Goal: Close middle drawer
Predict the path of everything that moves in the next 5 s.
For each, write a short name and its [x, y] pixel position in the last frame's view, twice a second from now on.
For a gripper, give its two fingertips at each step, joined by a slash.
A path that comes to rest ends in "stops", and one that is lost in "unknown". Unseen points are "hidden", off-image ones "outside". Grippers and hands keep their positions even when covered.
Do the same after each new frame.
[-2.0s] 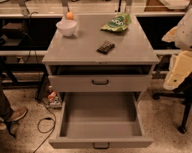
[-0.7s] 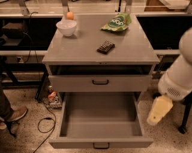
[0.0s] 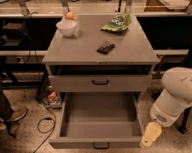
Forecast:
grey drawer with black handle: [101, 120] [101, 120] [101, 120] [101, 120] [101, 120] [101, 119] [101, 119] [101, 116] [100, 113] [100, 110] [100, 107]
robot gripper: [143, 146]/[146, 142] [141, 149]/[144, 146] [140, 152]/[143, 152] [137, 152]/[140, 152] [133, 152]/[135, 152] [132, 152]/[131, 149] [131, 152]/[130, 148] [129, 149]/[128, 145] [123, 142]/[121, 138] [116, 132]/[114, 128] [107, 123]/[105, 119]

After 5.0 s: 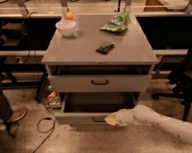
grey drawer with black handle: [100, 107] [100, 106] [100, 105] [100, 105] [100, 105] [100, 104] [100, 103] [100, 101] stops
robot gripper: [107, 123]/[105, 119] [106, 120]/[104, 117] [101, 114]/[99, 111] [107, 115]/[105, 112] [111, 117]/[110, 113] [113, 117]/[112, 113] [113, 116]/[111, 112] [111, 110]/[109, 107] [110, 109]/[108, 106] [108, 107]/[107, 104] [108, 107]/[106, 104]

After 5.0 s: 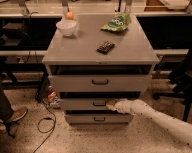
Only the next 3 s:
robot gripper: [108, 107]/[106, 104] [108, 107]/[106, 104] [108, 107]/[106, 104] [105, 109]/[108, 103] [107, 109]/[109, 103] [111, 108]/[110, 103] [121, 107]/[120, 103]

